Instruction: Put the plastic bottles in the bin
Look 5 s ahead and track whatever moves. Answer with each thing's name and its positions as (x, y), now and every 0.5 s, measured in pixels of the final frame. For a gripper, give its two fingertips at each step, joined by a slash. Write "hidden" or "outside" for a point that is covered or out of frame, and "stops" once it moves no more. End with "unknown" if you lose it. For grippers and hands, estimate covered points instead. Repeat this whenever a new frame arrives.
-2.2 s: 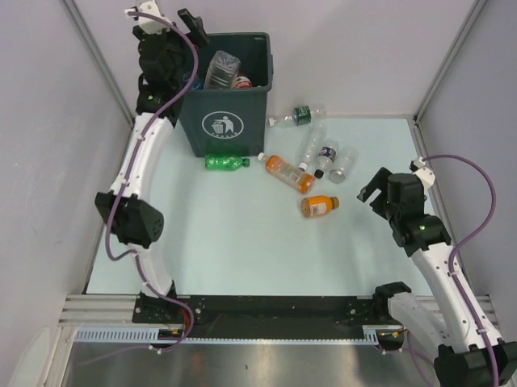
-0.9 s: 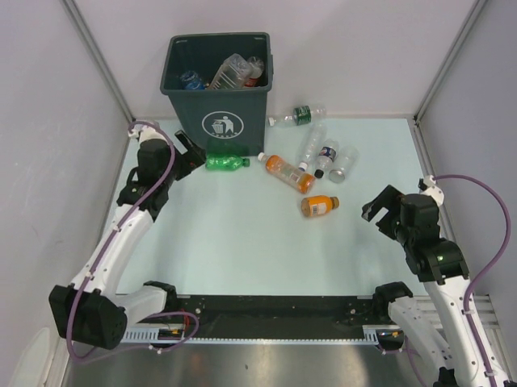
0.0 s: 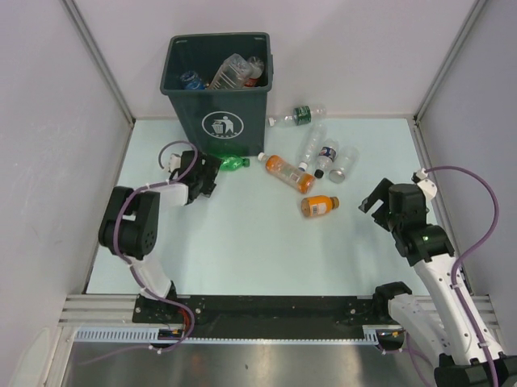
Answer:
green plastic bottle: (226, 163) (226, 163) (225, 164) (216, 156) (197, 130) (186, 86) (190, 69) hidden hidden hidden hidden
robot's left gripper: (215, 183)/(222, 161) (217, 173)/(220, 151) (215, 168)/(218, 154) (206, 163)/(213, 152) (184, 139)/(195, 129) (165, 77)/(179, 67) (170, 51)/(184, 42) (161, 55)/(187, 39) (154, 111)/(178, 95) (165, 187)/(192, 178) (160, 199)/(188, 191)
robot's right gripper: (365, 201)/(390, 218) (365, 199)/(390, 216) (366, 199)/(390, 216) (364, 198)/(388, 215) (365, 198)/(389, 216) (366, 201)/(389, 218) (365, 202)/(387, 219) (363, 202)/(387, 220) (360, 203)/(384, 221) (352, 204)/(375, 221) (333, 199)/(354, 215)

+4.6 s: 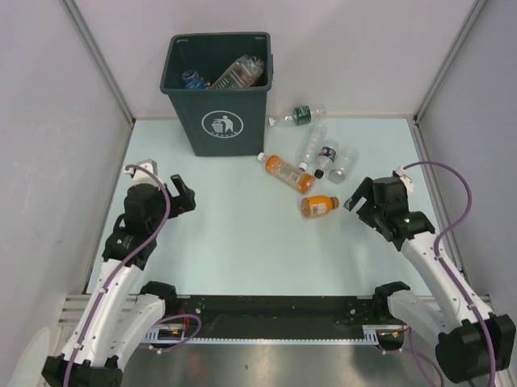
short orange juice bottle: (319, 206) (319, 206) (317, 201) (317, 202) (315, 202) (309, 156) (286, 102) (247, 74) (229, 60) hidden hidden
robot's right gripper: (347, 203)/(370, 220) (330, 198)/(350, 214) (322, 191)/(340, 208) (316, 190)/(329, 202) (314, 191)/(327, 200) (312, 147)/(328, 154) (284, 76)/(303, 81) (245, 64)/(263, 67) (222, 49)/(241, 50) (222, 60)/(251, 60) (235, 45)/(269, 44)

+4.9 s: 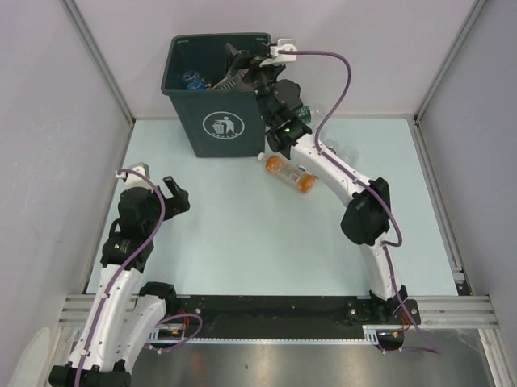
wide clear bottle with silver lid: (343, 164) hidden (343, 164) (343, 164) (344, 165) (344, 166) (345, 163) (328, 143) (299, 103) (277, 74) (261, 65)
robot's left gripper: (158, 202)/(185, 192) (159, 202)/(186, 193) (162, 202)/(188, 193) (162, 202)/(189, 193) (162, 202)/(189, 193) (162, 202)/(188, 193) (164, 202)/(190, 193) (189, 193)/(212, 190) (195, 194)/(216, 193) stops
robot's right gripper: (229, 45)/(261, 44) (270, 70)/(305, 70) (340, 126)/(369, 136) (348, 155)/(374, 166) (339, 157)/(361, 169) (337, 158)/(356, 169) (342, 157)/(355, 165) (322, 134)/(339, 141) (292, 106)/(310, 106) (259, 58)/(279, 55) (249, 57)/(270, 55)

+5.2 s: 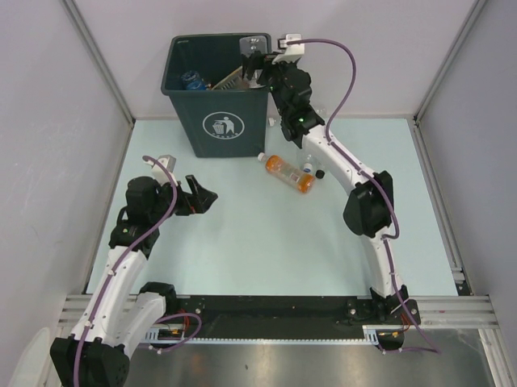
wide clear bottle with silver lid: (254, 61) (223, 82) stops
tall orange bottle with white cap: (288, 173) (288, 173) (288, 173) (288, 173) (288, 173) (288, 173) (286, 175) (283, 177) (263, 173) (243, 177) (235, 182)
robot's left gripper: (193, 196)/(216, 194) (193, 196)/(216, 195) (193, 196)/(216, 195) (193, 196)/(215, 195) (192, 196)/(215, 195) (192, 196)/(214, 195) (192, 197)/(215, 195) (193, 199)/(215, 197) (205, 191)/(223, 189) (228, 175)/(241, 187) (229, 166)/(240, 174)
robot's right gripper: (243, 55)/(272, 53) (249, 54)/(280, 51) (306, 45)/(338, 52) (314, 100)/(343, 103) (293, 148)/(317, 143) (288, 175)/(307, 168) (286, 184)/(299, 178) (288, 186)/(292, 184) (269, 184)/(274, 180) (251, 194)/(255, 187) (246, 205)/(251, 193)

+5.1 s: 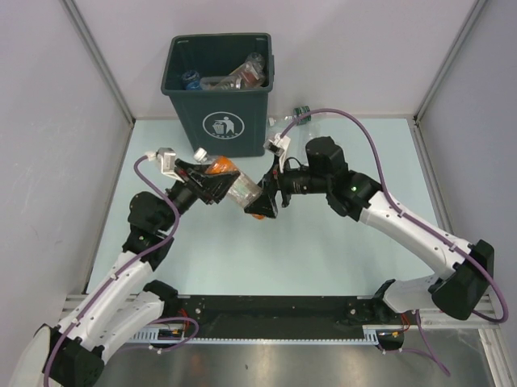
tall orange bottle with white cap: (233, 184) (233, 170) hidden hidden hidden hidden (184, 79) stops
robot's left gripper: (228, 164)/(237, 170) (210, 110)/(227, 113) (184, 29)/(208, 23) (158, 18)/outside (164, 24)/(198, 11) (197, 52)/(229, 49) (238, 111)/(265, 117) (274, 151)/(299, 157) (293, 144)/(316, 146) (296, 157)/(319, 156) (299, 161)/(313, 159)
robot's right gripper: (245, 209)/(254, 190) (263, 195)/(281, 173) (284, 201)/(308, 184) (288, 203)/(312, 188) (291, 197)/(317, 186) (301, 190)/(331, 185) (319, 184)/(349, 186) (341, 185)/(369, 194) (344, 189)/(371, 200) (347, 190)/(375, 202) (350, 191)/(377, 203)

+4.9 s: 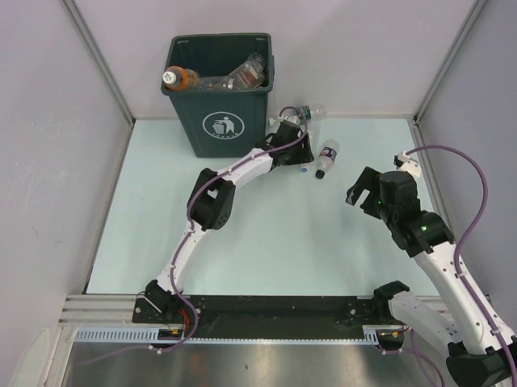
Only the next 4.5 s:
slim clear bottle with blue-white cap: (309, 147) (307, 144) (297, 139) (286, 112) (243, 66) (198, 38) hidden (207, 69) (210, 69) (216, 69)
robot's left gripper: (299, 161)/(314, 159) (299, 163)/(306, 162) (287, 165)/(295, 165) (274, 142)/(283, 144) (229, 100)/(238, 99) (197, 74)/(206, 71) (193, 71)/(219, 62) (164, 68)/(193, 57) (165, 76)/(187, 63) (172, 70)/(187, 58)
robot's right gripper: (350, 191)/(377, 203) (351, 191)/(378, 203) (352, 192)/(378, 203) (352, 193)/(377, 205) (346, 192)/(370, 203) (341, 188)/(364, 199) (339, 188)/(362, 199) (338, 188)/(361, 199) (336, 188)/(358, 199) (333, 184)/(355, 196)

